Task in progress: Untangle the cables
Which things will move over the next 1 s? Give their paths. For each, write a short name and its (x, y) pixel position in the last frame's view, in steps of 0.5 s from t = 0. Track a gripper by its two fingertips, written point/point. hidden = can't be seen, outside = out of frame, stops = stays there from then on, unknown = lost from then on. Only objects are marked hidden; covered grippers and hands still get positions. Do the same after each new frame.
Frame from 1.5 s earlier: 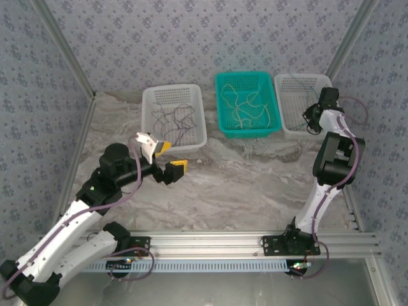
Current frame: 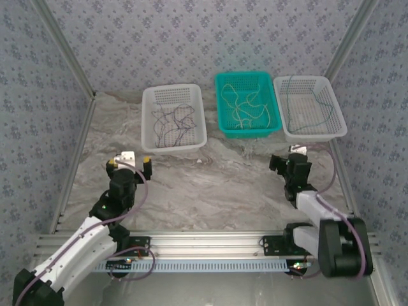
robot's left gripper: (118, 159)/(144, 158) (106, 163)/(130, 157) (107, 153)/(129, 148)
robot's right gripper: (277, 156)/(300, 161) (276, 147)/(298, 150) (276, 146)/(298, 149)

